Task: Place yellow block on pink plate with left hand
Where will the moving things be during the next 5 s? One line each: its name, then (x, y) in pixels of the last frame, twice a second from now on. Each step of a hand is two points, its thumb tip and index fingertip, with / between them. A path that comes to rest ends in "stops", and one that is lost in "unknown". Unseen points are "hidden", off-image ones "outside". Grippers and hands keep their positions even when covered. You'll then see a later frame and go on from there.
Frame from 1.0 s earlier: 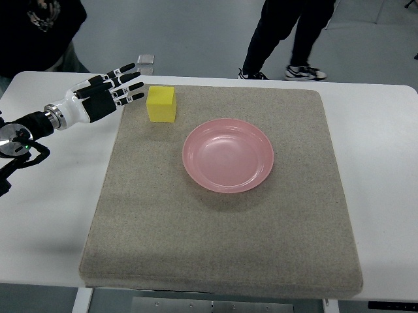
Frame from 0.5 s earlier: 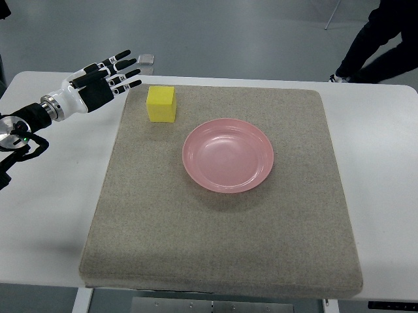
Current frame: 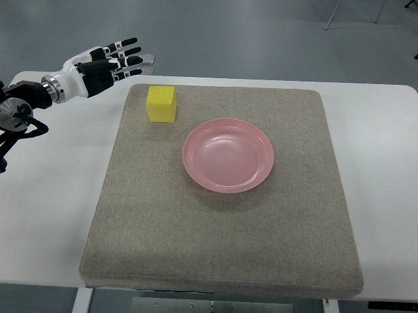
yellow block: (161, 104) (161, 104) (161, 104) (161, 104) (161, 104) (163, 103) (178, 103) (201, 103) (220, 111) (230, 143) (232, 152)
white and black robot hand: (142, 60)/(137, 40) (145, 101)/(146, 62) (154, 114)/(164, 74) (161, 121)/(173, 80) (161, 120)/(173, 83) (165, 117)/(171, 83) (179, 115)/(184, 80) (199, 117)/(205, 76) (216, 125)/(225, 82) (226, 156)/(242, 118) (227, 165)/(246, 128)

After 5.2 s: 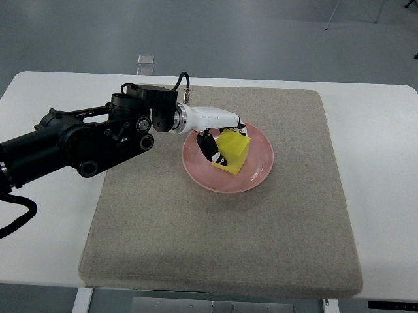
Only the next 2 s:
white and black robot hand: (226, 164)/(245, 127) (213, 155)/(246, 113) (191, 113)/(209, 68) (159, 80)/(161, 51) (138, 75)/(138, 57)

